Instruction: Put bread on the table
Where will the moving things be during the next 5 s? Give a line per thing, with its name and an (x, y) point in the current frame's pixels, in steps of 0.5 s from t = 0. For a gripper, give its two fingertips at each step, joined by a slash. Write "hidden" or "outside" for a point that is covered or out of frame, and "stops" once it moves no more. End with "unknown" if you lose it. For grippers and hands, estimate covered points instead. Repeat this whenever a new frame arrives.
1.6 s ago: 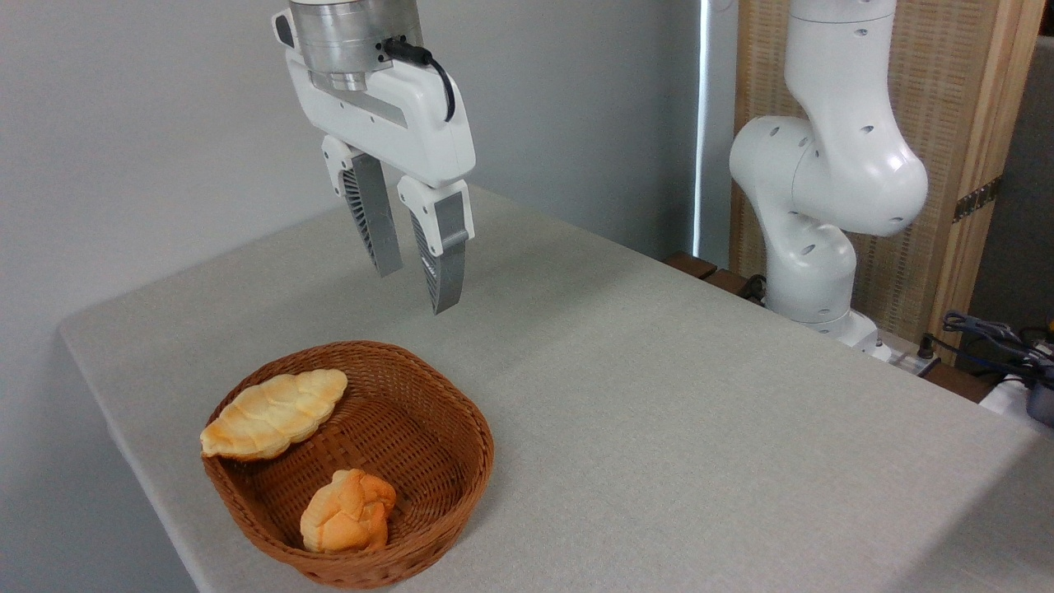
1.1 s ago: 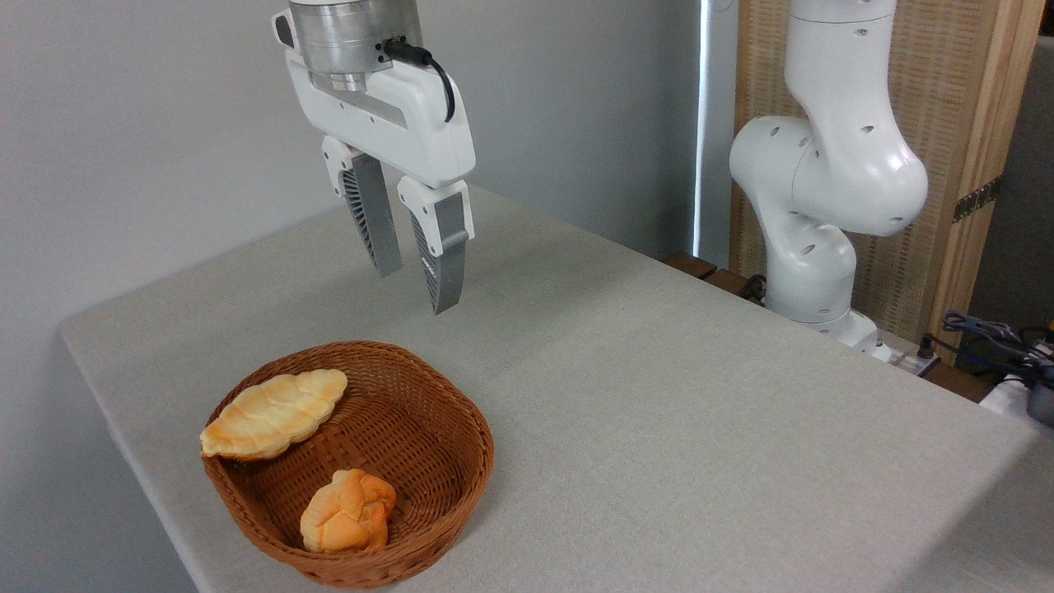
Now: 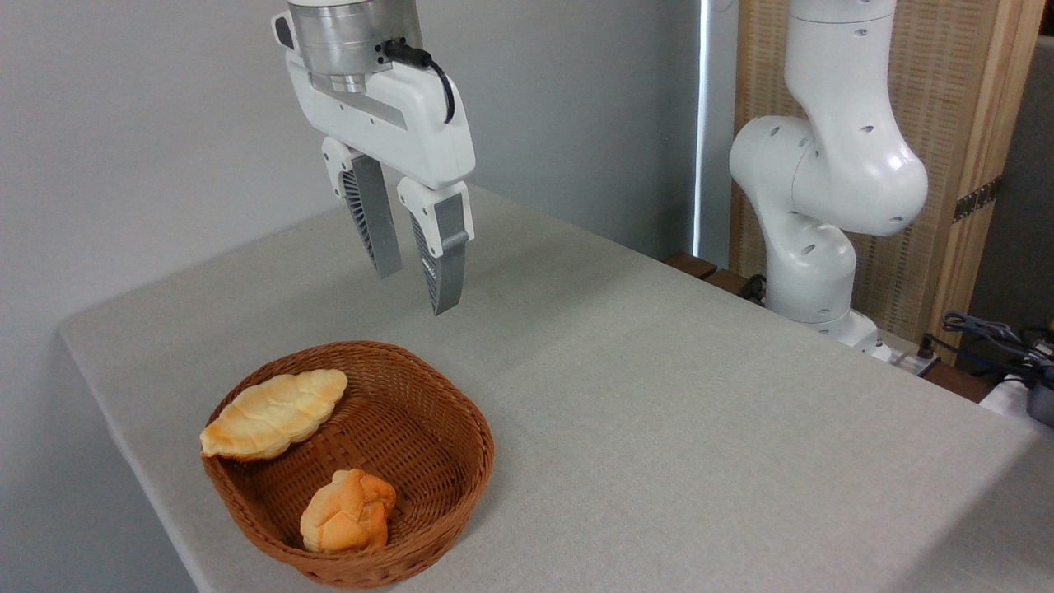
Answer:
robot gripper: (390, 273)/(445, 310) (367, 283)/(418, 323) (344, 293)/(391, 336) (316, 306)/(359, 353) (278, 339)/(322, 390) (261, 362)/(307, 414) (254, 376)/(300, 428) (260, 384)/(298, 433) (262, 390)/(298, 440) (263, 394)/(299, 441) (265, 400)/(296, 440)

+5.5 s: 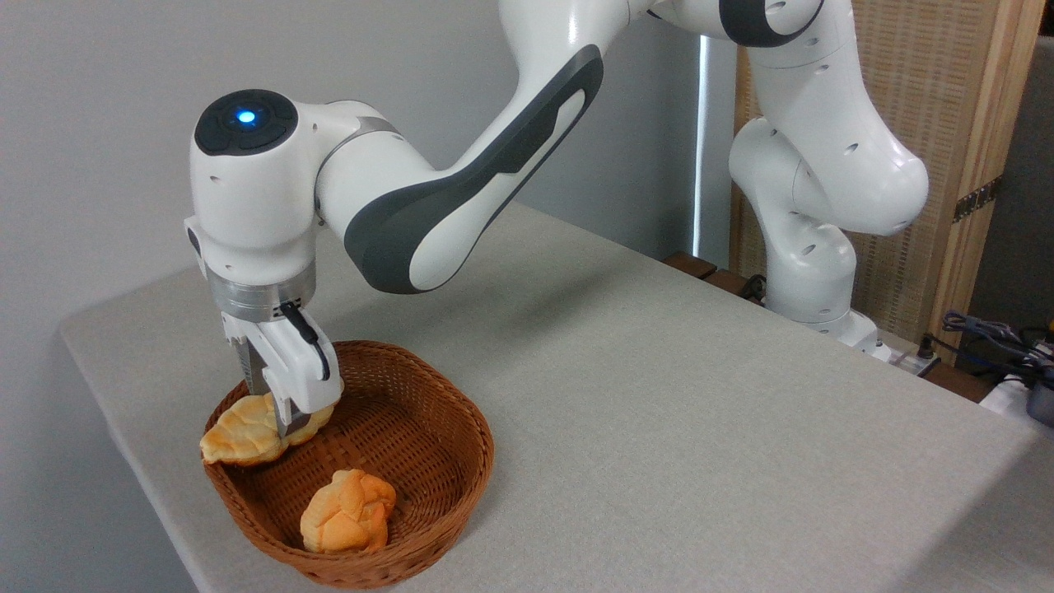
long pale yellow bread: (270, 423) (275, 422) (290, 405) (342, 345) (415, 302) (462, 300) (481, 311) (493, 325) (506, 339) (507, 344) (508, 349)
robot gripper: (268, 412)/(290, 435) (275, 407)/(293, 427) (288, 389)/(308, 407) (340, 328)/(360, 348) (412, 286)/(431, 306) (457, 285)/(477, 303) (472, 285)/(495, 308) (479, 285)/(506, 314) (486, 285)/(517, 320) (431, 282)/(469, 319) (376, 278)/(421, 318)

